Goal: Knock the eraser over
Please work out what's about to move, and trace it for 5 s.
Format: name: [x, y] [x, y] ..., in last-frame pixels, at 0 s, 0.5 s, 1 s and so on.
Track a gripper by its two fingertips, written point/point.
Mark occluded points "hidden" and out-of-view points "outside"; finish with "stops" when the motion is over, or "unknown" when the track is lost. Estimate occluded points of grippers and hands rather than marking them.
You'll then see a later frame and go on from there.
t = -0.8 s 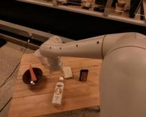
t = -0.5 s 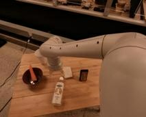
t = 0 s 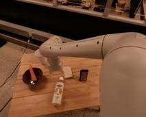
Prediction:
robot's right gripper: [51, 77]/[65, 76] [51, 77]/[65, 76] [51, 77]/[65, 76] [52, 77]/[66, 75] [59, 77]/[68, 77] [68, 79]/[69, 79] [75, 78]/[76, 78] [78, 78]/[79, 78] [81, 78]/[82, 78] [82, 69]/[83, 68] [75, 67]/[77, 66]

